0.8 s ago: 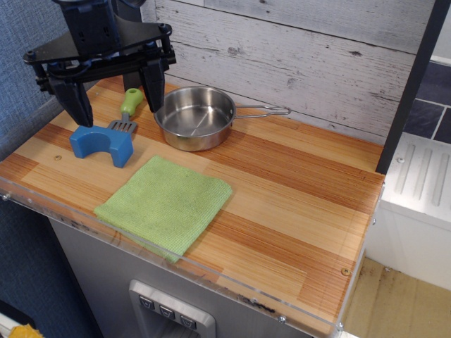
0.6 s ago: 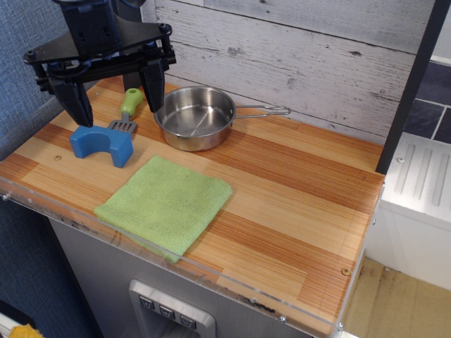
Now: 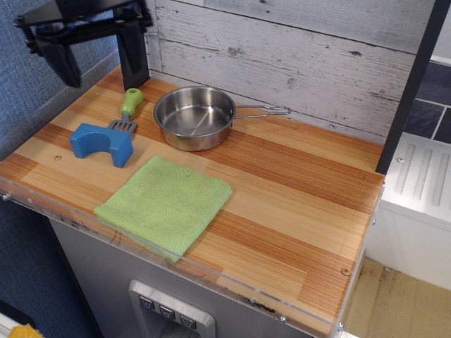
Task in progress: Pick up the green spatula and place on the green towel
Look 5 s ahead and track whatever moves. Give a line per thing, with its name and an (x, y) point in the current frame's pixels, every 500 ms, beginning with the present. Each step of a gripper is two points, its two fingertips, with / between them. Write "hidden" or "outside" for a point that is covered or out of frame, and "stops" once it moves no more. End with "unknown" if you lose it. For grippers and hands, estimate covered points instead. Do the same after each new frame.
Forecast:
green-handled gray spatula: (127, 113) (127, 113) (127, 113) (127, 113) (126, 113) (125, 114) (137, 113) (148, 75) (160, 67) (159, 96) (153, 152)
black robot gripper: (75, 86)/(136, 71) (80, 73)/(134, 62) (107, 75)/(154, 66) (105, 94)/(151, 87) (107, 110)/(146, 106) (113, 115)/(139, 113) (128, 116)/(147, 113) (138, 77)/(159, 72) (149, 68)/(174, 63) (146, 93)/(175, 90) (141, 147)/(170, 146)

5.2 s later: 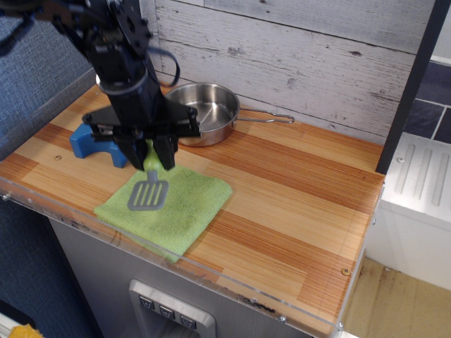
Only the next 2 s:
green-handled gray spatula: (151, 175) (149, 195) (147, 200) (150, 201) (151, 201)
black robot gripper: (140, 170)/(168, 168) (139, 190)/(166, 190) (130, 193)/(165, 191) (120, 190)/(172, 184) (114, 152)/(173, 140)

